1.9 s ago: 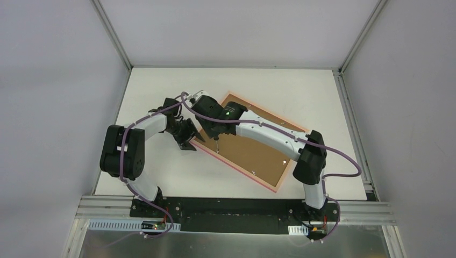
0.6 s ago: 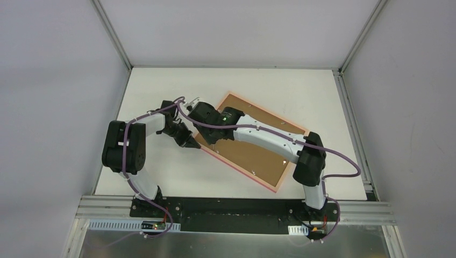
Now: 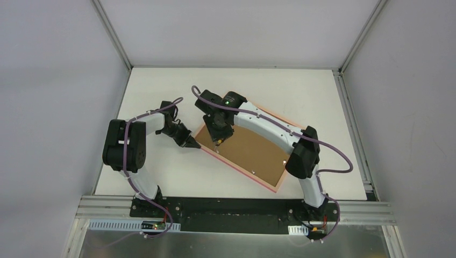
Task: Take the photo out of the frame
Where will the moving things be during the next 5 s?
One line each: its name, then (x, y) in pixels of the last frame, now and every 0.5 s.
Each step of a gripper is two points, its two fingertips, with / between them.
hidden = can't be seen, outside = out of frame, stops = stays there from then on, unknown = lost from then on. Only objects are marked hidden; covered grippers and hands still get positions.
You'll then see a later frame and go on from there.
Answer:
yellow and black screwdriver: (219, 143) (222, 144) (223, 143) (220, 139) (221, 139) (224, 141) (229, 140) (253, 139) (273, 137) (274, 136) (264, 134)
robot's left gripper: (199, 148)/(199, 147) (198, 148)/(198, 148) (197, 148)/(198, 148) (197, 148)/(198, 148) (197, 148)/(197, 148) (197, 148)/(197, 148) (196, 148)/(197, 148) (186, 143)/(197, 135) (200, 118)/(213, 114) (210, 128)/(211, 128) (216, 146)/(218, 145)
robot's right gripper: (216, 142)/(222, 140) (223, 147)/(229, 146) (217, 139)/(223, 139) (215, 137)/(221, 138) (216, 142)/(223, 144) (221, 144)/(227, 146) (225, 143)/(232, 145) (255, 140)/(261, 142) (267, 137)/(274, 139) (270, 138)/(277, 140) (259, 136)/(265, 137)

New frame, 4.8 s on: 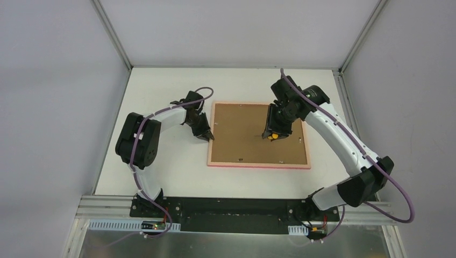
yellow and black screwdriver: (271, 136) (250, 128) (235, 132) (228, 140) (226, 141) (225, 140) (225, 140) (224, 138) stops
robot's left gripper: (210, 140)/(212, 139) (220, 161)/(222, 159) (198, 148)/(208, 135) (202, 137)/(208, 130) (203, 139)/(207, 134) (202, 141)/(206, 137) (204, 142)/(205, 140) stops
robot's right gripper: (265, 137)/(271, 139) (245, 129)/(250, 131) (229, 134)/(235, 136) (225, 139)/(231, 140) (224, 145)/(230, 146) (220, 140)/(226, 140) (223, 140)/(229, 142) (219, 144)/(224, 146) (219, 135)/(225, 139) (220, 134)/(225, 138) (218, 138)/(223, 142)

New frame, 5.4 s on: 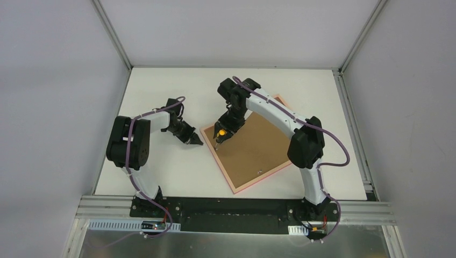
yellow and black screwdriver: (220, 136) (219, 142) (230, 140) (231, 138) (230, 139) (228, 139) (229, 142) (231, 145) (238, 144) (253, 139) (262, 145)
robot's left gripper: (202, 144)/(202, 143) (200, 149)/(200, 148) (195, 148)/(201, 142) (209, 147)/(217, 136) (210, 150)/(216, 141) (212, 148)/(214, 145) (212, 149)/(214, 146) (211, 149)/(214, 146) (210, 150)/(213, 147) (206, 149)/(212, 144) (208, 123)/(221, 120)
robot's right gripper: (216, 139)/(221, 143) (215, 146)/(221, 149) (225, 144)/(231, 147) (228, 142)/(233, 146) (225, 141)/(230, 145) (223, 141)/(228, 145) (224, 145)/(229, 150) (225, 149)/(230, 153) (234, 148)/(240, 152) (246, 139)/(252, 143) (253, 144)/(259, 148)

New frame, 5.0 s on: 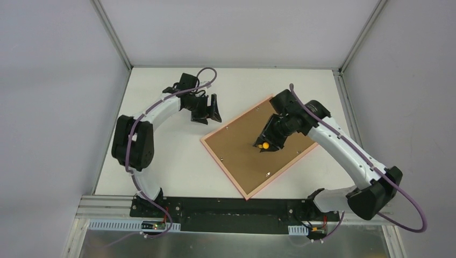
pink wooden picture frame: (259, 143) (259, 143) (260, 146) (262, 143) (269, 144) (271, 144) (269, 144) (263, 143) (259, 137) (261, 133) (261, 133)
yellow and black screwdriver: (262, 146) (268, 145) (260, 144) (244, 152) (262, 156) (279, 158) (280, 158) (267, 159) (262, 165) (269, 168) (268, 170)
robot's left gripper: (208, 122)/(221, 121) (213, 133)/(220, 133) (211, 147)/(214, 146) (217, 164)/(220, 162) (233, 172)/(237, 168) (224, 141)/(236, 134) (231, 134)/(233, 133) (219, 145)/(220, 144) (223, 146)/(223, 144) (220, 150)/(225, 141) (225, 152)/(231, 144)
robot's right gripper: (255, 145)/(261, 149) (263, 144)/(268, 149) (253, 143)/(259, 146) (237, 152)/(243, 152) (261, 149)/(267, 151) (276, 158)/(282, 160) (277, 156)/(283, 159) (253, 156)/(259, 158) (254, 164)/(259, 168) (267, 169)/(271, 174) (261, 168)/(265, 173)

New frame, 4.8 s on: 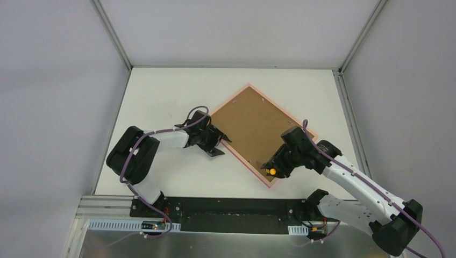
yellow and black screwdriver: (269, 170) (266, 170) (263, 169) (264, 161) (287, 136) (324, 149) (325, 162) (312, 151) (281, 112) (276, 108) (277, 106)
robot's left gripper: (223, 152)/(230, 142) (227, 150)/(229, 147) (227, 151)/(229, 148) (227, 151)/(229, 148) (220, 150)/(232, 141) (212, 140)/(226, 136) (211, 140)/(225, 137) (210, 148)/(224, 144) (213, 143)/(224, 134) (217, 143)/(226, 133) (218, 144)/(227, 134)
robot's right gripper: (263, 168)/(267, 173) (259, 169)/(263, 174) (256, 168)/(260, 173) (253, 161)/(257, 165) (284, 131)/(289, 135) (328, 154)/(332, 159) (329, 168)/(333, 173) (319, 154)/(323, 159) (270, 108)/(272, 113) (271, 104)/(272, 109) (271, 103)/(272, 109)

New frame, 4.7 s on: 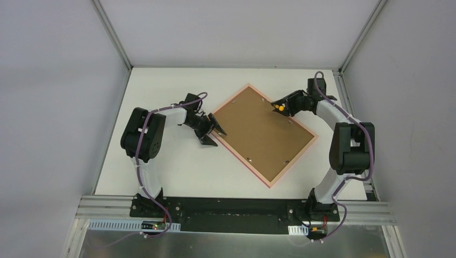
yellow and black screwdriver: (278, 107) (276, 105) (271, 106) (285, 124) (312, 154) (329, 174) (326, 173) (324, 173) (326, 172) hidden (378, 190)
robot's right gripper: (272, 104)/(273, 109) (270, 103)/(272, 108) (263, 104)/(264, 109) (284, 96)/(287, 101) (337, 166)/(341, 171) (331, 177)/(334, 181) (328, 176)/(332, 179) (325, 176)/(330, 178) (326, 173)/(332, 175) (324, 173)/(334, 176) (322, 169)/(336, 174)

